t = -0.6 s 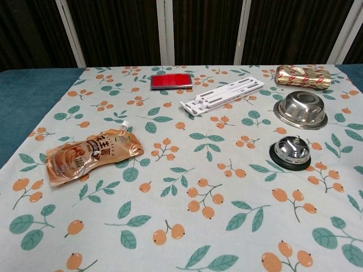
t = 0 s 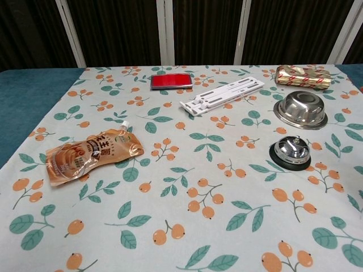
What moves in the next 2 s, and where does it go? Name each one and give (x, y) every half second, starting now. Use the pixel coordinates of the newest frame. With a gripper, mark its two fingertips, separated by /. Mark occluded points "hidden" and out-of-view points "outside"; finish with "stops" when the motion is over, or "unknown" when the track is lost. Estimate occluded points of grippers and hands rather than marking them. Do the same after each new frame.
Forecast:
gripper with orange fingertips: (360, 89)/(362, 139) (306, 113)/(337, 163) (299, 126)/(328, 171) (297, 140)/(330, 170) (319, 95)/(348, 132)

